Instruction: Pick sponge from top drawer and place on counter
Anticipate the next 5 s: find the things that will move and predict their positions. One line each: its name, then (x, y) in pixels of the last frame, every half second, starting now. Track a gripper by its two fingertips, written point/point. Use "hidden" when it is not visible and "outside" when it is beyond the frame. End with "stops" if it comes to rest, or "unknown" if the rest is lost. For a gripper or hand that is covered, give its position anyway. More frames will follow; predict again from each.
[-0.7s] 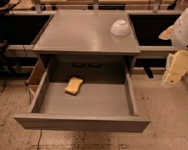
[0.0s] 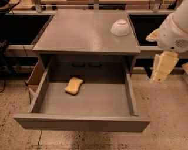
robot gripper: (155, 83)/(146, 39) (132, 83)/(120, 42) (110, 82)/(94, 45) (110, 83)/(94, 46) (103, 84)/(87, 52) (91, 87)/(80, 59) (83, 90)/(74, 63) (76, 93)/(72, 67) (73, 96)/(73, 70) (73, 97)/(74, 74) (76, 95)/(78, 79)

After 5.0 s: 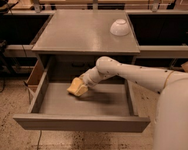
yellow sponge: (76, 86) (78, 81) (81, 76) (81, 61) (77, 47) (72, 39) (67, 34) (62, 34) (60, 36) (59, 36) (60, 39)
robot gripper: (76, 95)/(78, 79) (79, 90)/(79, 73) (82, 85)/(81, 67) (83, 72)/(80, 51) (79, 59)/(77, 36) (74, 50)/(72, 28) (68, 45)/(67, 24) (63, 44)/(63, 25) (61, 45)/(62, 28) (60, 45)/(61, 28) (61, 47)/(65, 23)

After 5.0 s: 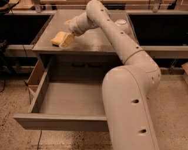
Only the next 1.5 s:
robot gripper: (61, 47)/(65, 23) (74, 43)/(77, 15) (91, 40)/(99, 6) (104, 38)/(117, 0)

